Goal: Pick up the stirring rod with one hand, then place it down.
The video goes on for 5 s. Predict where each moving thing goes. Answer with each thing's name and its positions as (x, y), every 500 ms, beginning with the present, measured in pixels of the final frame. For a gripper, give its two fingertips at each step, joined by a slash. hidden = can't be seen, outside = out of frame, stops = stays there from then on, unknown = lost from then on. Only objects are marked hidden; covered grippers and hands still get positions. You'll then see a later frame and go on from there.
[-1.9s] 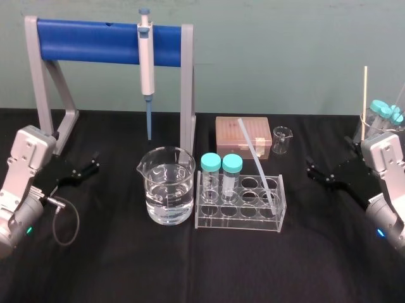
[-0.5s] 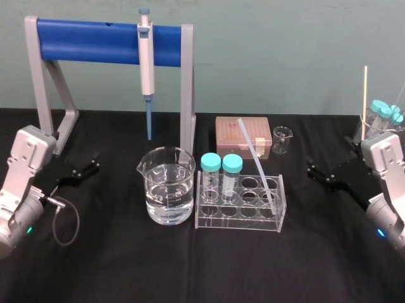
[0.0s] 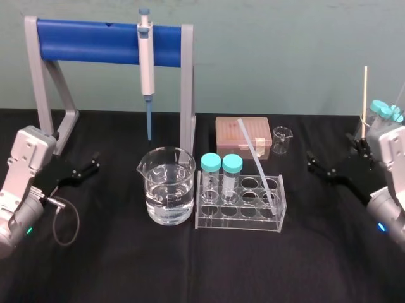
translucent white stirring rod: (258, 166) (258, 166) (258, 166) (258, 166) (258, 166) (258, 166) (258, 166) (258, 166) (261, 163) (264, 154) (266, 145)
robot's right gripper: (307, 154)/(343, 137) (287, 134)/(321, 122) (253, 132)/(284, 119) (235, 137)/(265, 122) (229, 136)/(259, 121) (225, 136)/(255, 121) (226, 137)/(257, 122) (230, 134)/(252, 123) (239, 131)/(246, 127) (243, 129)/(246, 127) (251, 111)/(254, 109)

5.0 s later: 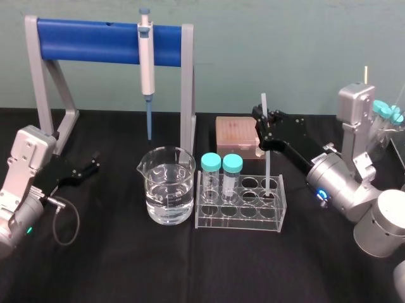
translucent white stirring rod: (266, 145) (279, 116) (288, 99) (293, 101) (294, 102) (294, 102) (294, 103) (292, 102) (290, 108) (287, 115) (282, 125)
robot's right gripper: (251, 111)/(254, 109) (263, 75)/(267, 74) (279, 57)/(283, 56) (284, 59)/(287, 58) (285, 61)/(289, 60) (285, 61)/(288, 59) (285, 61)/(288, 60) (283, 61)/(287, 59) (282, 62)/(285, 60) (281, 65)/(284, 63) (272, 86)/(275, 85)

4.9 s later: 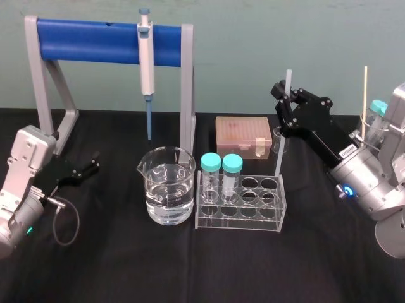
translucent white stirring rod: (283, 123) (277, 131) (270, 140) (269, 146) (269, 153) (268, 156) (263, 157) (258, 164) stops
robot's right gripper: (274, 83)/(277, 81) (266, 92)/(269, 91) (259, 103)/(262, 101) (255, 113)/(258, 111) (254, 120)/(257, 119) (255, 121)/(258, 120) (250, 122)/(260, 117) (242, 125)/(266, 112) (239, 127)/(270, 112) (291, 113)/(327, 108) (302, 128)/(338, 126)

